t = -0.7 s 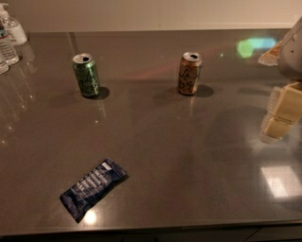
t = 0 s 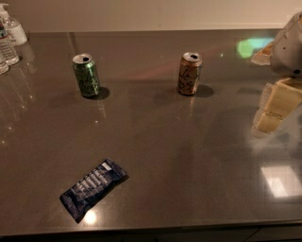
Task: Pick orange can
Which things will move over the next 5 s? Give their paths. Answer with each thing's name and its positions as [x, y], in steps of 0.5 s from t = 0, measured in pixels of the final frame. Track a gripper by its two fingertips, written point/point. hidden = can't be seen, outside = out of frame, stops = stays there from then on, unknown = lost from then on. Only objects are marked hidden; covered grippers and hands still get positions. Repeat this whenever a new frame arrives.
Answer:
orange can: [190, 74] [190, 74] [190, 74] [190, 74] [190, 74] [190, 74] [190, 74] [190, 73] [192, 71] [190, 59] [189, 43]
robot gripper: [258, 134]/[253, 60] [243, 122]/[245, 57] [228, 109]/[236, 54] [213, 96]/[226, 53] [200, 86]/[214, 53] [191, 81]/[205, 51] [185, 79]/[198, 52] [183, 76]/[194, 54] [186, 71]/[191, 60] [185, 60]/[191, 48] [185, 46]/[191, 32]

